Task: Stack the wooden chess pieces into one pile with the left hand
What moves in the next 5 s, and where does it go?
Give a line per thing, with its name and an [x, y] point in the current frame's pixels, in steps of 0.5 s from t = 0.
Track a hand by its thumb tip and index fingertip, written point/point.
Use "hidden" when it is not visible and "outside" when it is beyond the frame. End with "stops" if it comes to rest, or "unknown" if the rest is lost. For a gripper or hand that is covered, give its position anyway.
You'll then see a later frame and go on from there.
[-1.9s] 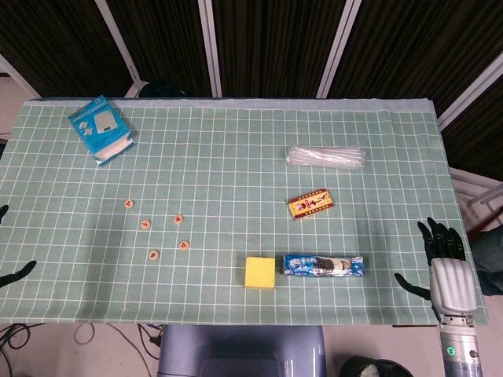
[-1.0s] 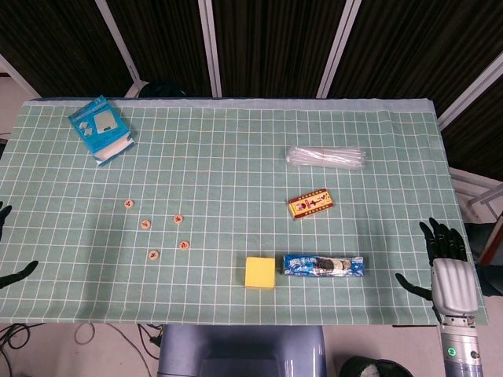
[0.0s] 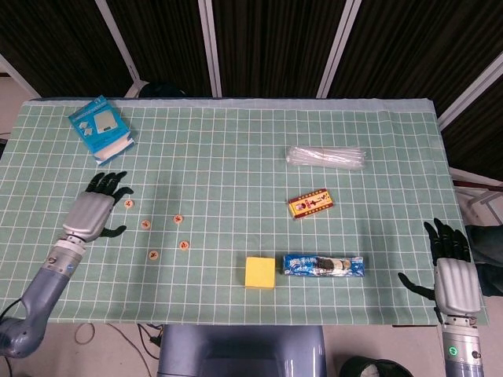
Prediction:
round wooden chess piece: [178, 219] [178, 219] [178, 219] [178, 219] [178, 219] [173, 218] [152, 217] [140, 222] stops
left robot hand: [126, 227]/[133, 192] [161, 224]/[168, 202] [168, 224]/[174, 208] [175, 224]/[179, 212] [177, 225]/[182, 214] [173, 224]/[176, 214] [152, 222]/[156, 212] [140, 228]/[144, 217] stops
right robot hand: [398, 273]/[424, 222] [402, 273]/[431, 221] [405, 272]/[435, 221] [406, 271]/[437, 221] stops

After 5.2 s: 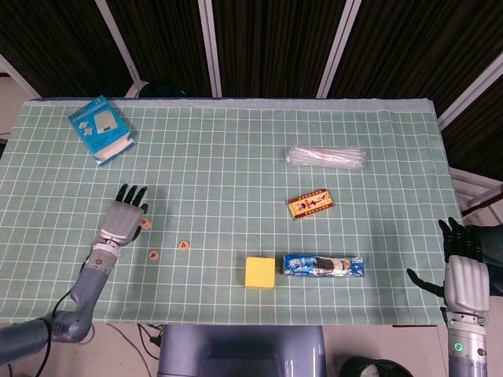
left robot hand: [141, 227]/[145, 214] [140, 228]/[145, 215] [141, 228]/[145, 216] [141, 227]/[146, 214] [157, 236]/[167, 214] [179, 253]/[191, 232] [181, 251]/[191, 234] [182, 250]/[192, 234] [184, 250]/[194, 236] [182, 249]/[192, 235] [180, 247]/[189, 233]

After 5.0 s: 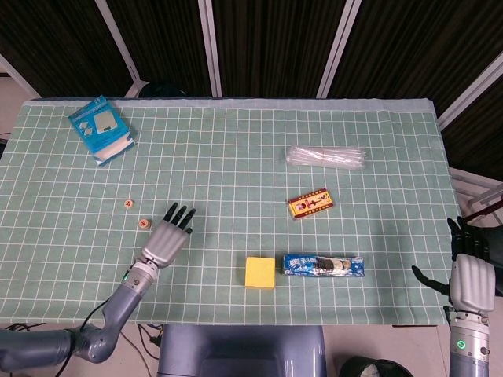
round wooden chess piece: hidden [153, 227] [145, 224] [140, 222] [142, 222] [142, 222] [142, 222] hidden hidden hidden hidden
left robot hand: [180, 247]/[189, 233] [161, 236]/[168, 223] [143, 229]/[148, 217] [138, 228]/[143, 215] [140, 229]/[146, 214] [141, 229]/[147, 214] [142, 229]/[149, 213] [145, 236]/[153, 218] [150, 251]/[160, 232] [151, 260]/[160, 243] [151, 262]/[159, 248]

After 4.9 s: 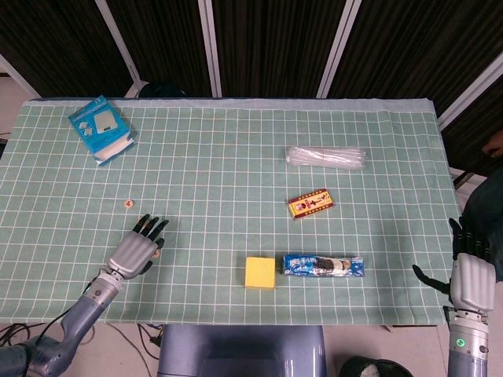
round wooden chess piece: [155, 254] [153, 254] [153, 253] [141, 235] [134, 221] [139, 220] stops
left robot hand: [151, 262]/[160, 247] [150, 260]/[158, 248] [150, 258]/[158, 247] [140, 241]/[145, 229] [134, 228]/[138, 215] [140, 226]/[143, 215] [141, 227]/[145, 216] [139, 227]/[143, 216] [139, 227]/[144, 214] [135, 226]/[142, 207] [116, 218]/[121, 196]

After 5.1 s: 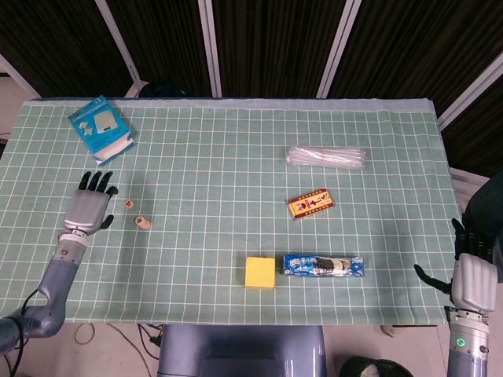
left robot hand: [112, 216]/[116, 193] [119, 209]/[123, 189] [124, 211]/[128, 195] [128, 212]/[130, 199] [126, 213]/[129, 202] [123, 213]/[126, 201] [124, 213]/[126, 202] [124, 213]/[127, 203] [123, 214]/[125, 203] [123, 213]/[126, 202] [129, 218]/[133, 207]

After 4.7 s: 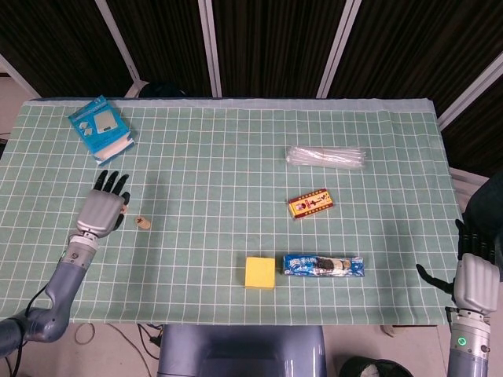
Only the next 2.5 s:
round wooden chess piece: [123, 209] [133, 215] [138, 218] stops
left robot hand: [123, 214]/[126, 203] [133, 221]/[138, 210] [138, 224]/[143, 212] [139, 225]/[146, 210] [116, 224]/[121, 196] [83, 223]/[86, 180]

